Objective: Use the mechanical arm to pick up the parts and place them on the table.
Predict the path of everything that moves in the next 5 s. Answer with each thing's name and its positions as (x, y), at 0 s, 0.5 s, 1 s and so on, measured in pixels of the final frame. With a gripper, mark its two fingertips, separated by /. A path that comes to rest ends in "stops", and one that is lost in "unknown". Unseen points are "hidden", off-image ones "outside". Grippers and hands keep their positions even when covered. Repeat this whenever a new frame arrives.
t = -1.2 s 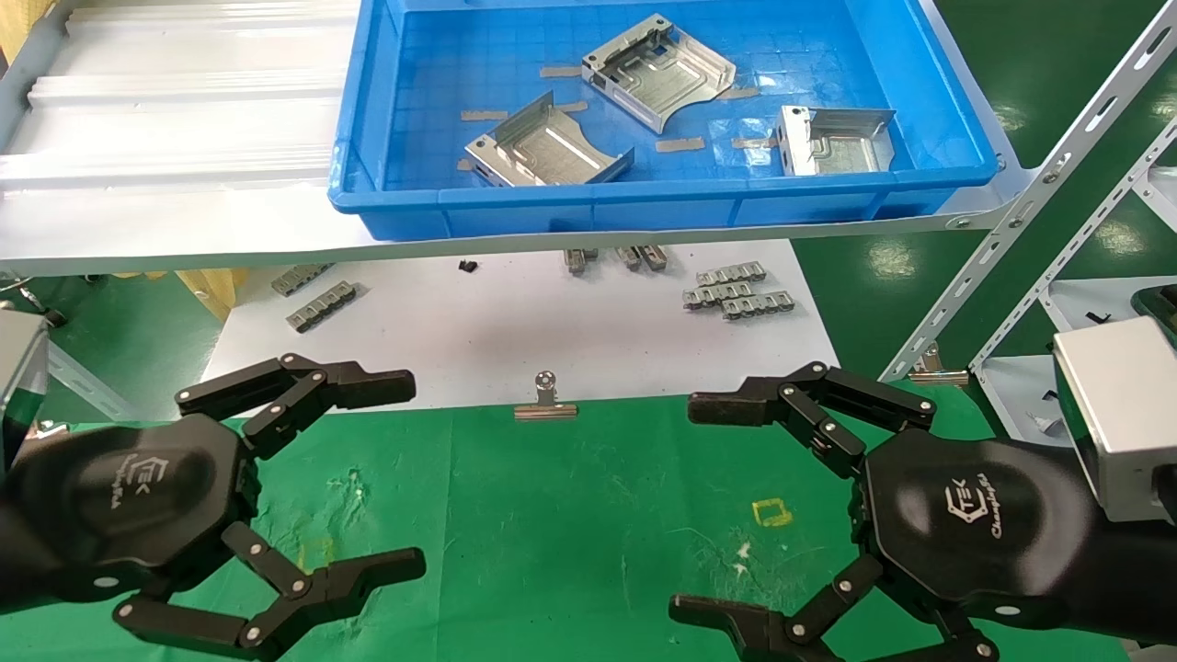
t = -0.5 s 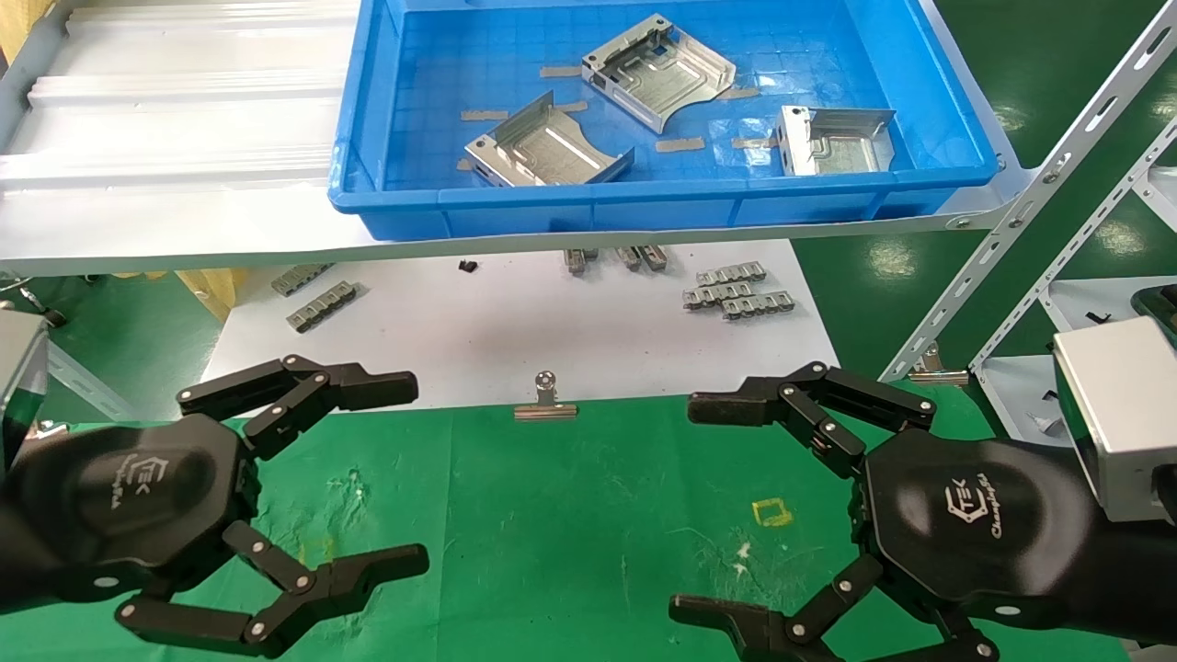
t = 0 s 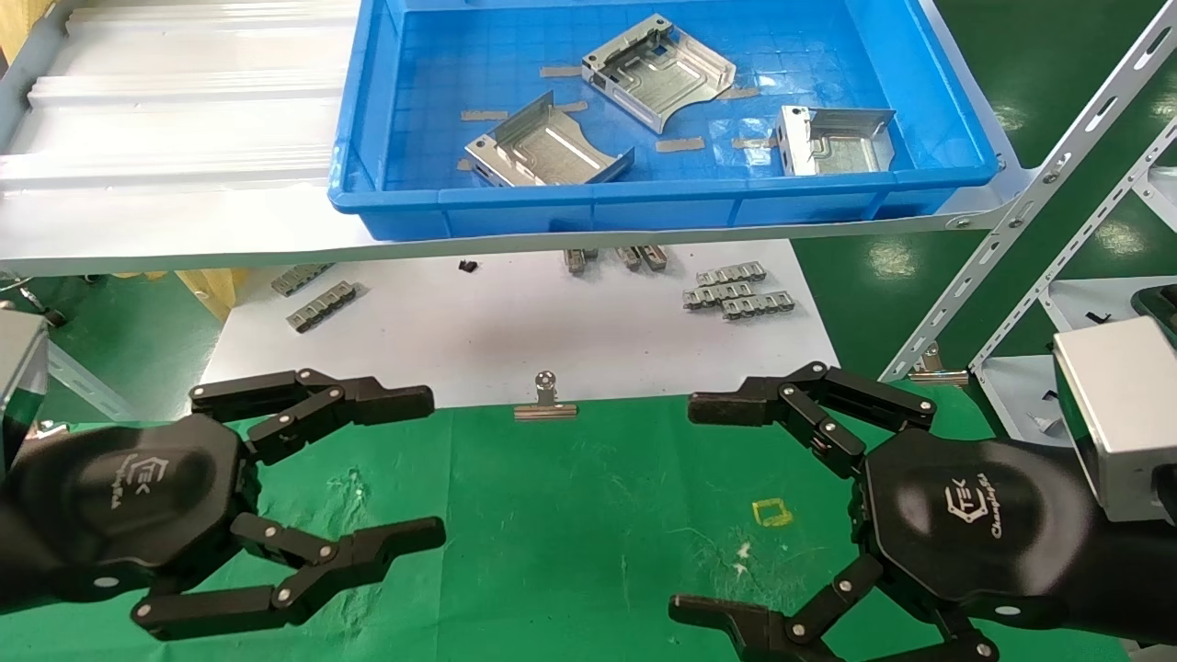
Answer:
silver metal housing: (658, 72) (658, 72) (658, 72) (658, 72) (658, 72) (648, 75) hidden hidden hidden (797, 439) (790, 497)
robot's left gripper: (390, 546)/(388, 426) (405, 510)/(403, 452) (408, 487)/(408, 472) (409, 483)/(408, 476) (409, 483)/(408, 476) (409, 483)/(408, 476) (409, 483)/(408, 475) (408, 492)/(407, 467) (402, 520)/(400, 444) (386, 552)/(384, 423) (379, 563)/(378, 416)
robot's right gripper: (676, 631)/(685, 463) (622, 353)/(660, 250) (581, 115)/(639, 58) (589, 121)/(643, 71) (590, 127)/(630, 92) (586, 127)/(602, 113) (599, 71)/(604, 68) (621, 92)/(624, 88) (719, 280)/(719, 275) (782, 502)/(782, 497) (787, 568)/(787, 564)

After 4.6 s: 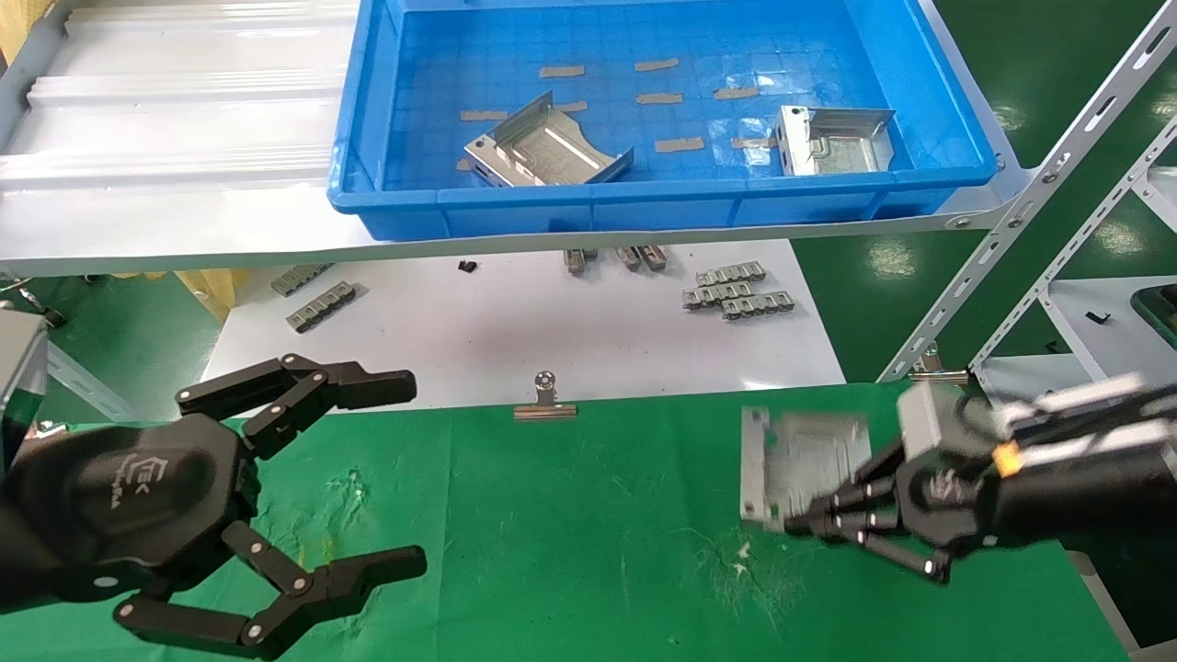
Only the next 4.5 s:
silver metal housing: (804, 471) (787, 504) stops
robot's right gripper: (787, 527)/(787, 522) (785, 569)/(785, 565) (794, 575)/(793, 571) (800, 568)/(795, 552) (757, 514)/(753, 463) (752, 528)/(748, 449) (698, 542)/(701, 450) (663, 545)/(673, 443) (659, 561)/(672, 439) (675, 624)/(684, 462)

